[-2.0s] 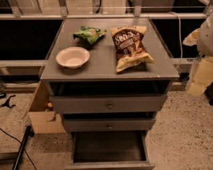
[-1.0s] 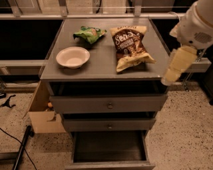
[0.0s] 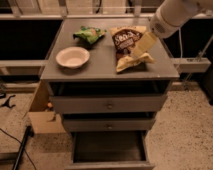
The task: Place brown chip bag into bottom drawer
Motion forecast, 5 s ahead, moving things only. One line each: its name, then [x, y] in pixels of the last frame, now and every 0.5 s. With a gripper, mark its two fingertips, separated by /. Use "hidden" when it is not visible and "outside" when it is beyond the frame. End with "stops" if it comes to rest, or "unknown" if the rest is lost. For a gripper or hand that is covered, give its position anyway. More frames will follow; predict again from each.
robot gripper: [133, 56]/[153, 27] [131, 53]/[152, 26] [130, 52]/[151, 27] [123, 52]/[147, 30] [116, 51]/[142, 33] [111, 52]/[139, 36] [110, 53]/[139, 40] [114, 54]/[143, 42] [117, 55]/[141, 43] [120, 54]/[139, 45] [122, 53]/[137, 46]

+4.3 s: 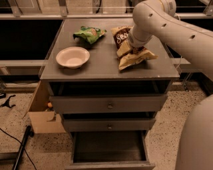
brown chip bag: [132, 47] [132, 46] [133, 46] [133, 45] [134, 44] [141, 42] [149, 43] [155, 46] [156, 48] [160, 50] [170, 59]
robot gripper: [119, 54]/[139, 44] [121, 53]/[137, 45] [123, 52]/[135, 46] [125, 51]/[134, 46] [128, 49]/[136, 45] [136, 47]/[144, 43] [145, 49]/[151, 43] [152, 52]/[157, 46] [153, 55]/[158, 47] [157, 57]/[162, 49] [167, 67]/[172, 57]

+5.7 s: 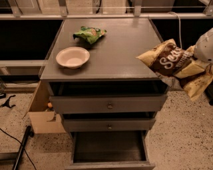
brown chip bag: [179, 68] [176, 78] [179, 95] [175, 114] [171, 124] [164, 128] [155, 134] [145, 141] [142, 143] [137, 146] [131, 147]
robot gripper: [176, 76]/[180, 65] [174, 87]/[178, 75] [177, 104]/[180, 92] [174, 123]/[177, 111] [170, 133]/[172, 122] [164, 137]/[166, 126] [155, 142]/[156, 132] [146, 148]/[147, 138] [142, 150]/[143, 140] [137, 152]/[138, 143] [132, 153]/[132, 144]

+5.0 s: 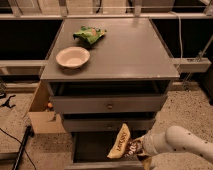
brown chip bag: [131, 147] [129, 147] [126, 148] [123, 148] [118, 150] [115, 152] [114, 152] [113, 148] [112, 147] [112, 146] [113, 144]
robot gripper: [132, 153]/[132, 144] [129, 153]/[130, 144] [127, 152]/[127, 144] [123, 153]/[124, 145] [119, 154]/[119, 147] [116, 155]/[115, 148] [115, 156]/[115, 148] [114, 152]/[114, 145] [114, 151]/[114, 144] [114, 150]/[114, 143] [115, 148]/[115, 141]

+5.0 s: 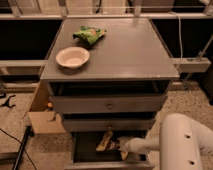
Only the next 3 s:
robot gripper: [115, 148]/[115, 141] [116, 146]/[116, 140] [116, 145]/[116, 138] [116, 145]/[116, 138] [116, 145]/[116, 138] [117, 149]/[117, 135] [118, 153]/[117, 132]

